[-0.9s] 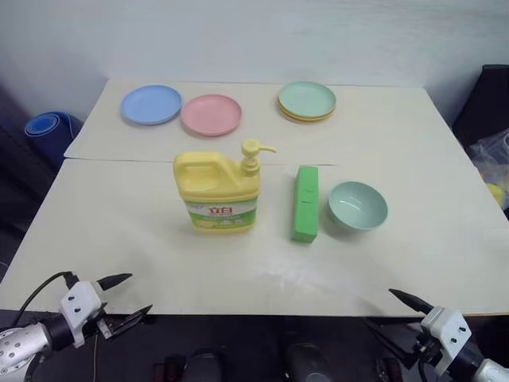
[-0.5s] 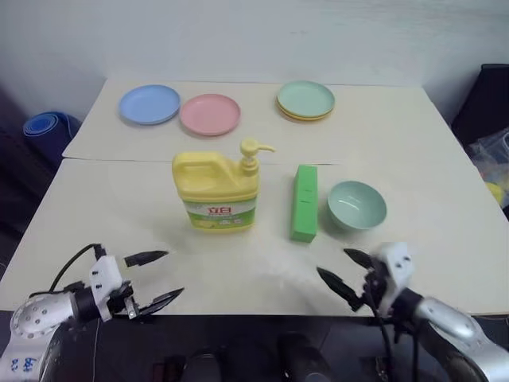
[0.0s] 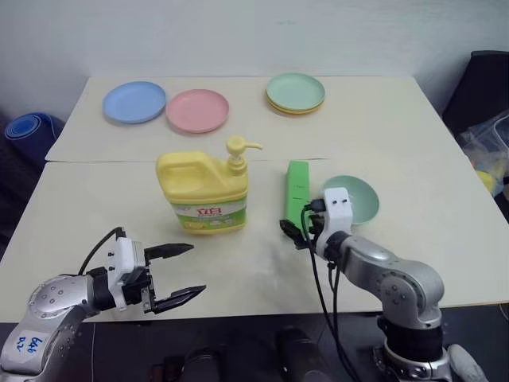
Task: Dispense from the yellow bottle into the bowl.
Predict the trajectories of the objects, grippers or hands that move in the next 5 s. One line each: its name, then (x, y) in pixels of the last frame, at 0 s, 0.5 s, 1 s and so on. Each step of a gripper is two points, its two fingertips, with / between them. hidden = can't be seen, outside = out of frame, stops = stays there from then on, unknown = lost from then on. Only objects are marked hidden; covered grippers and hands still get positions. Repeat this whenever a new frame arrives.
green rectangular box: (297, 198) (290, 197) (289, 196) (286, 196) (282, 195) (278, 195) (347, 200) (416, 205) (455, 216) (468, 225) (470, 226)
mint green bowl: (350, 200) (341, 197) (343, 198) (340, 198) (336, 197) (332, 196) (340, 197) (348, 198) (355, 200) (365, 203) (363, 197)
yellow bottle pump head: (239, 146) (227, 146) (230, 146) (228, 146) (222, 147) (216, 148) (222, 146) (228, 145) (237, 144) (251, 143) (254, 142)
left gripper: (194, 247)/(206, 286) (200, 246)/(212, 286) (207, 231)/(221, 271) (214, 224)/(228, 263) (216, 223)/(231, 262) (216, 222)/(231, 260) (223, 215)/(238, 253) (230, 207)/(245, 247) (231, 205)/(246, 244) (231, 206)/(246, 244) (224, 188)/(242, 227)
right gripper: (280, 221)/(313, 213) (274, 218)/(305, 211) (321, 180)/(338, 178) (352, 171)/(361, 166) (282, 198)/(307, 182) (267, 197)/(293, 182) (334, 203)/(363, 190) (401, 209)/(433, 198) (400, 195)/(428, 178) (331, 215)/(357, 198) (329, 210)/(345, 199)

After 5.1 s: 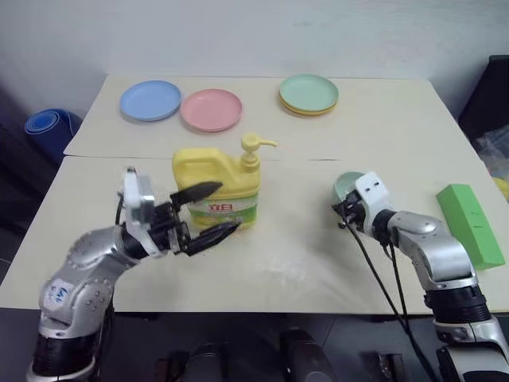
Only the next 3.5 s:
green rectangular box: (470, 226) (467, 224) (462, 222) (460, 221) (455, 226) (466, 229) (470, 229) (479, 236)
mint green bowl: (362, 196) (327, 178) (301, 162) (281, 150) (278, 153) (324, 173) (340, 199) (346, 205)
yellow bottle pump head: (254, 142) (252, 143) (247, 145) (243, 149) (243, 157) (251, 152) (256, 149) (266, 149)
left gripper: (223, 184)/(241, 222) (241, 136)/(254, 164) (253, 128)/(259, 142) (265, 123)/(266, 127) (263, 131)/(264, 135) (237, 116)/(238, 120) (210, 240)/(214, 253) (191, 251)/(200, 279)
right gripper: (332, 207)/(346, 197) (304, 196)/(316, 185) (283, 187)/(294, 175) (266, 181)/(274, 167) (261, 181)/(270, 167) (305, 193)/(316, 184) (321, 235)/(332, 216) (332, 267)/(345, 233)

